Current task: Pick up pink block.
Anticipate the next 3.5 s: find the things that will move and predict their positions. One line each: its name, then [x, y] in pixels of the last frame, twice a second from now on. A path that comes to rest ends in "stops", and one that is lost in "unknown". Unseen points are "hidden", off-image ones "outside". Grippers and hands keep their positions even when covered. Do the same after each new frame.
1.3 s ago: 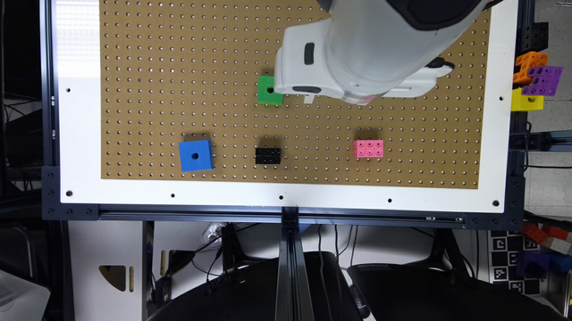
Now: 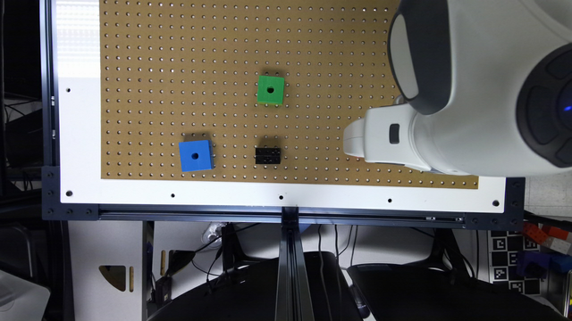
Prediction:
gripper: [392, 146] [385, 145] [379, 146] [378, 146] [372, 144] [370, 146] stops

